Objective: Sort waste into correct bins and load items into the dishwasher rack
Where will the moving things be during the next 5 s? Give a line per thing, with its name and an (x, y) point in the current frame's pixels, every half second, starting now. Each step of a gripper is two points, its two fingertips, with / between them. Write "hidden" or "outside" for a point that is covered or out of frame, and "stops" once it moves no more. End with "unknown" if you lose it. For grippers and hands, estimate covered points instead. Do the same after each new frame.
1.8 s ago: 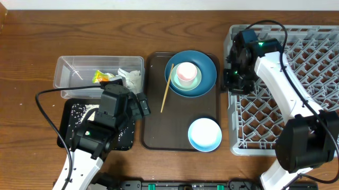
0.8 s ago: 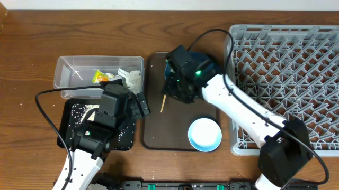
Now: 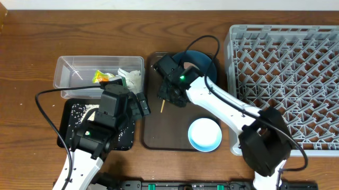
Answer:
wooden chopstick: (167, 88) (167, 88) (167, 88) (168, 81) (168, 73) (199, 64) (234, 72) (241, 79) (242, 87) (241, 101) (241, 101)
robot's left gripper: (121, 104)/(145, 97) (121, 104)/(145, 97) (121, 104)/(145, 97) (121, 104)/(145, 97) (121, 104)/(145, 97) (121, 104)/(145, 97) (121, 104)/(145, 97) (121, 104)/(145, 97) (121, 104)/(145, 97) (121, 105)/(145, 97) (139, 94)/(148, 91)
robot's right gripper: (163, 94)/(174, 99) (163, 95)/(171, 99) (159, 100)/(165, 102) (163, 103)/(163, 103) (164, 94)/(164, 94) (212, 85)/(212, 85) (236, 93)/(236, 93) (245, 97)/(245, 97) (246, 101)/(246, 101) (243, 101)/(251, 101) (235, 101)/(259, 101)

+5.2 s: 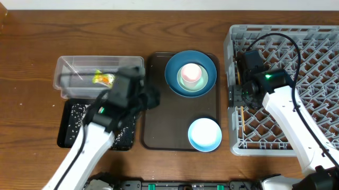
light blue bowl: (204, 135) (204, 135) (204, 135) (204, 135) (204, 135) (204, 135) (199, 127) (199, 120) (203, 119) (202, 113) (230, 75)
robot's left gripper: (151, 94)/(160, 91) (175, 105)/(185, 105) (181, 131)/(191, 133) (183, 136)/(196, 138) (184, 140)/(196, 143) (186, 134)/(189, 134) (180, 126)/(181, 126) (182, 118)/(183, 118) (185, 117)/(185, 117) (184, 116)/(191, 116) (177, 118)/(197, 118)
robot's right gripper: (234, 100)/(258, 100) (238, 101)/(260, 101) (238, 103)/(263, 104) (238, 104)/(264, 104) (238, 103)/(264, 104) (237, 103)/(264, 103) (229, 104)/(242, 103) (214, 109)/(222, 106) (209, 113)/(215, 110) (213, 109)/(213, 109) (232, 66)/(232, 66)

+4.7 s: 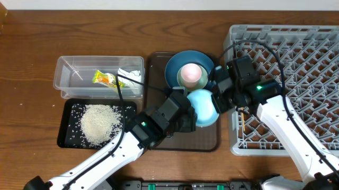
light blue bowl: (202, 108) (248, 54) hidden hidden (327, 43) (323, 47) (317, 52) (312, 56) (309, 57) stops
robot's left gripper: (181, 116)/(196, 116) (174, 120)/(196, 121) (173, 120)/(197, 121) (173, 120)/(197, 120) (173, 120)/(197, 120) (173, 120)/(197, 120) (173, 120)/(197, 121) (175, 115)/(200, 114) (165, 85)/(193, 81) (174, 73)/(188, 71) (177, 74)/(186, 73)
robot's right gripper: (213, 99)/(213, 99) (257, 45)/(257, 45) outside outside (338, 44)/(338, 44) (310, 43)/(324, 41) (288, 47)/(311, 40) (258, 59)/(279, 60) (241, 90)/(262, 95) (240, 98)/(262, 103) (240, 98)/(262, 103)

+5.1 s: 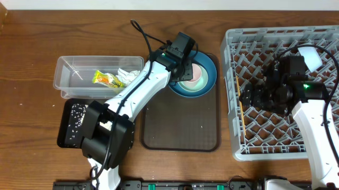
pink cup: (191, 74) (192, 76) (193, 67) (203, 65) (219, 81) (223, 85) (223, 81) (229, 76) (258, 65) (258, 64) (250, 65)
robot's left gripper: (177, 74)/(186, 73) (180, 76)/(183, 76) (183, 67)/(184, 67) (192, 66)/(192, 66) (208, 80)/(208, 80) (213, 83)/(213, 83) (213, 84)/(214, 84) (188, 68)/(194, 66) (156, 80)/(171, 74) (148, 81)/(170, 74) (148, 81)/(171, 74)
robot's right gripper: (240, 98)/(262, 104) (240, 98)/(262, 104) (240, 95)/(262, 101) (228, 105)/(237, 91) (231, 106)/(232, 80) (225, 108)/(224, 80) (223, 101)/(223, 84) (224, 86)/(231, 76) (255, 74)/(270, 75) (251, 72)/(265, 74) (243, 73)/(257, 75)

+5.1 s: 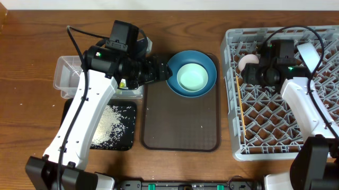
pink cup: (249, 65) (243, 71) stops
mint green bowl: (192, 78) (192, 78) (192, 78) (192, 78) (192, 78) (192, 78) (193, 78) (197, 83) (200, 87) (204, 91) (205, 95)
robot's left gripper: (148, 81)/(171, 74) (148, 81)/(171, 74) (147, 81)/(171, 74) (147, 81)/(171, 74) (147, 67)/(171, 59) (172, 72)/(185, 70) (174, 81)/(185, 80) (180, 80)/(180, 80) (177, 79)/(178, 79) (187, 91)/(188, 91) (184, 90)/(184, 90)
robot's right gripper: (242, 73)/(258, 75) (240, 72)/(261, 74) (240, 71)/(266, 73) (233, 78)/(257, 79) (232, 87)/(255, 89) (233, 89)/(257, 91) (236, 90)/(260, 93) (236, 90)/(261, 93) (237, 93)/(260, 96) (225, 96)/(244, 96) (222, 96)/(239, 96)

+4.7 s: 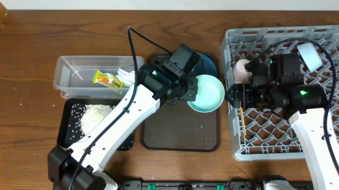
mint green bowl: (206, 93) (205, 95) (206, 97) (210, 98) (214, 98) (219, 88) (247, 51) (281, 23) (283, 28) (287, 32) (275, 37)
robot's left gripper: (187, 91)/(188, 92) (182, 90)/(183, 90) (191, 97)/(192, 97) (195, 99)/(195, 99) (197, 96)/(198, 96) (188, 88)/(198, 90) (173, 84)/(197, 87) stops
robot's right gripper: (224, 95)/(242, 95) (221, 96)/(238, 96) (222, 94)/(236, 94) (223, 94)/(229, 94) (229, 97)/(229, 97) (229, 89)/(229, 89) (270, 45)/(270, 45) (297, 26)/(297, 26) (297, 31)/(297, 31) (296, 28)/(296, 28) (282, 34)/(282, 33)

